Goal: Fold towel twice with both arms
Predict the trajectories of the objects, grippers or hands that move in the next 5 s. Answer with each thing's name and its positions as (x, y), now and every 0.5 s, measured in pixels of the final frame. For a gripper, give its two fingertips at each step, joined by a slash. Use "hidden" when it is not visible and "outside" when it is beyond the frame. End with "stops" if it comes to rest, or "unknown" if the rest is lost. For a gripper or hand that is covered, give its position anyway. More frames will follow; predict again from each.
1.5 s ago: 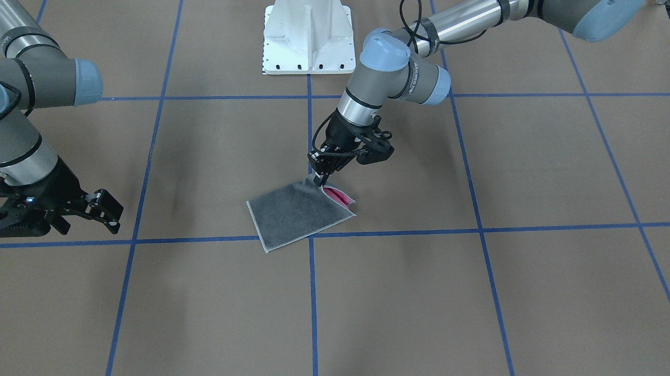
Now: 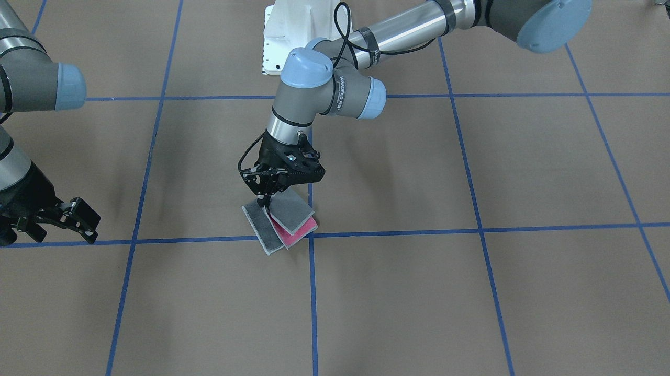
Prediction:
robot's left gripper: (261, 208)/(260, 208) (257, 215)/(256, 215) (253, 215)/(252, 215) (251, 216)/(250, 216) (245, 214)/(244, 214) (248, 214)/(241, 215) (261, 209)/(220, 211) (269, 206)/(226, 208) (352, 197)/(306, 197) (475, 194)/(426, 188) (618, 192)/(564, 181)
robot's right gripper: (93, 239)/(46, 238) (93, 239)/(46, 238) (93, 239)/(46, 238) (93, 240)/(46, 238) (93, 240)/(46, 238) (93, 240)/(46, 238) (93, 240)/(46, 238) (91, 239)/(43, 239) (46, 243)/outside outside outside

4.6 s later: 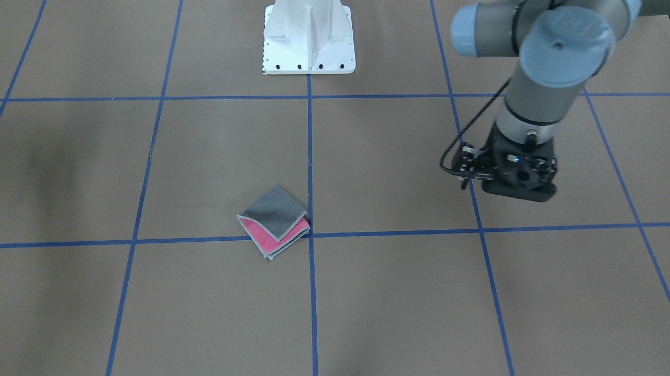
robot's left gripper: (510, 195)/(460, 187) (651, 187)/(597, 176) outside outside outside outside outside outside stops

